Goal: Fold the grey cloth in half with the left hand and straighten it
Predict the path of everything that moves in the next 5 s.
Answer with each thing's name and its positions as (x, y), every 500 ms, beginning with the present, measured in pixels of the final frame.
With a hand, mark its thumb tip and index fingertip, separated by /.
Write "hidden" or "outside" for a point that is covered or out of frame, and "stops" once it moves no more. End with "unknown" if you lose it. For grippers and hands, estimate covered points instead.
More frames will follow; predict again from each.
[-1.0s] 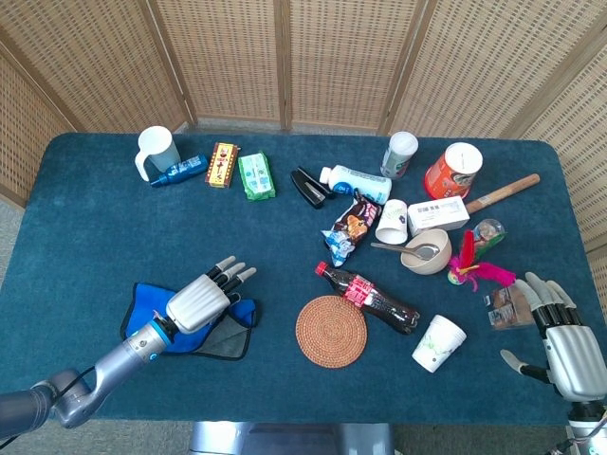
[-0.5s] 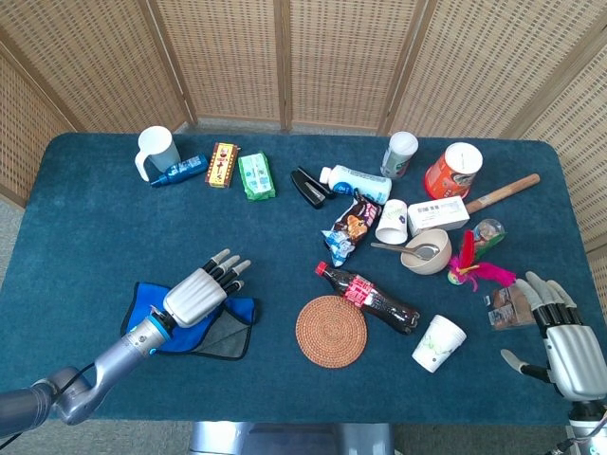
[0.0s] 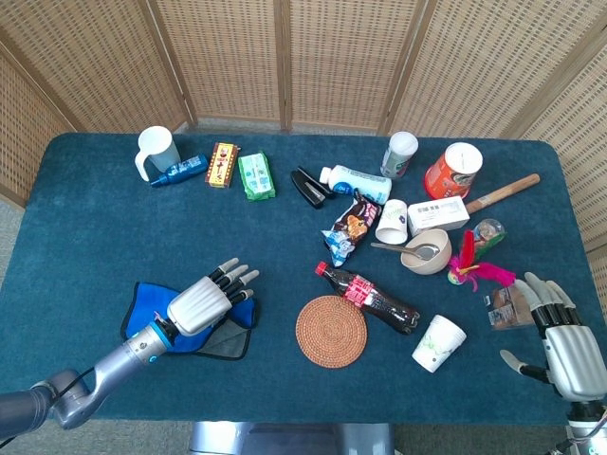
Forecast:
left robot hand: (236, 304)/(251, 293) (235, 325)/(260, 307) (226, 322)/(254, 300) (210, 306)/(236, 283) (214, 301)/(239, 279) (221, 307)/(245, 286) (228, 310)/(248, 294) (227, 313)/(245, 300) (226, 316)/(243, 305) (211, 309)/(230, 294) (172, 300)/(192, 281)

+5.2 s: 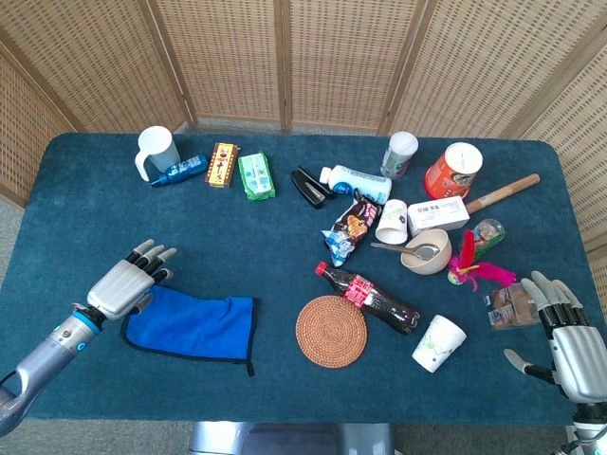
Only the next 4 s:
blue and grey cloth: (191, 323) (191, 323) (191, 323) (191, 324) (190, 323) (187, 319) (181, 315) stops
left robot hand: (152, 297)/(171, 275) (138, 301)/(152, 282) (137, 296)/(151, 278) (136, 296)/(148, 281) (134, 294)/(146, 278) (127, 288)/(139, 270) (122, 281)/(135, 261) (116, 280)/(134, 235) (93, 286)/(97, 225)

